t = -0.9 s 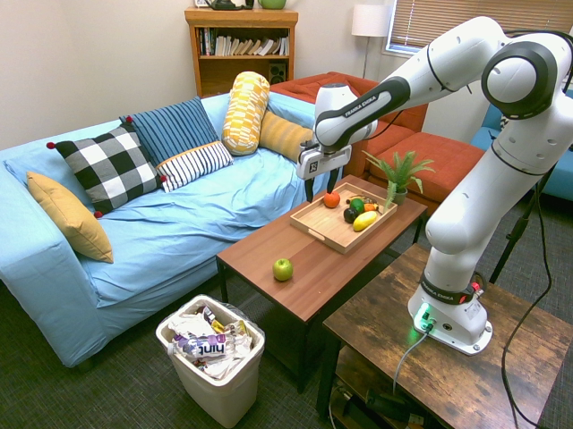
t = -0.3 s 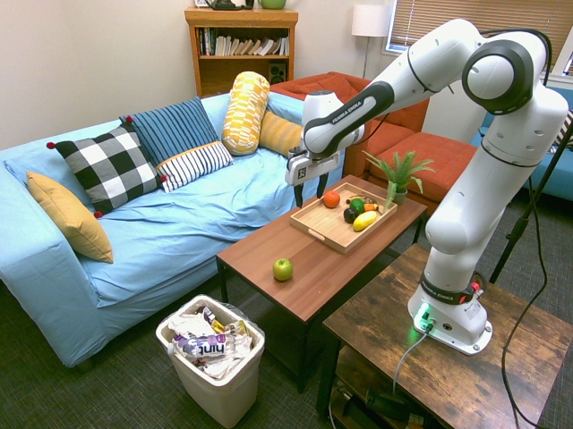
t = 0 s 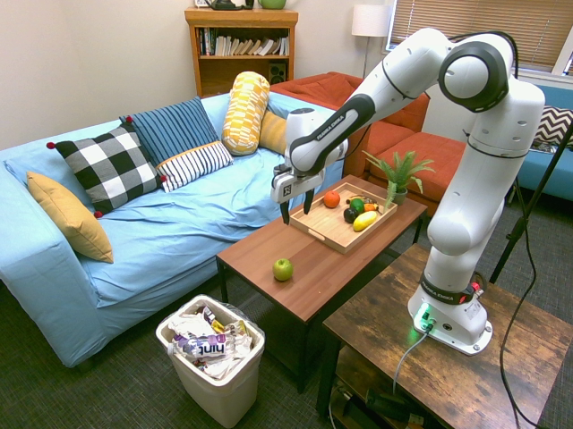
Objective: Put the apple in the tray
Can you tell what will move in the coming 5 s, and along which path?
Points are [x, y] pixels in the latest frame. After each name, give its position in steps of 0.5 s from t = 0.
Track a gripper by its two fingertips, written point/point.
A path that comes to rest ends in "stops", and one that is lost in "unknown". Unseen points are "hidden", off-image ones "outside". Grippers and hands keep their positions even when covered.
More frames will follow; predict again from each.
green apple: [283, 269] [283, 269] [283, 269] [283, 270] [282, 270] [281, 253] [286, 233] [303, 226] [320, 220] stops
robot gripper: [286, 224]/[305, 214] [274, 254]/[293, 243] [274, 270]/[293, 257] [275, 274]/[293, 262] [276, 278]/[293, 267] [275, 262]/[291, 252] [281, 242]/[297, 234] [297, 234]/[313, 228] [313, 226]/[329, 221] [318, 224]/[333, 220] [313, 226]/[332, 223]

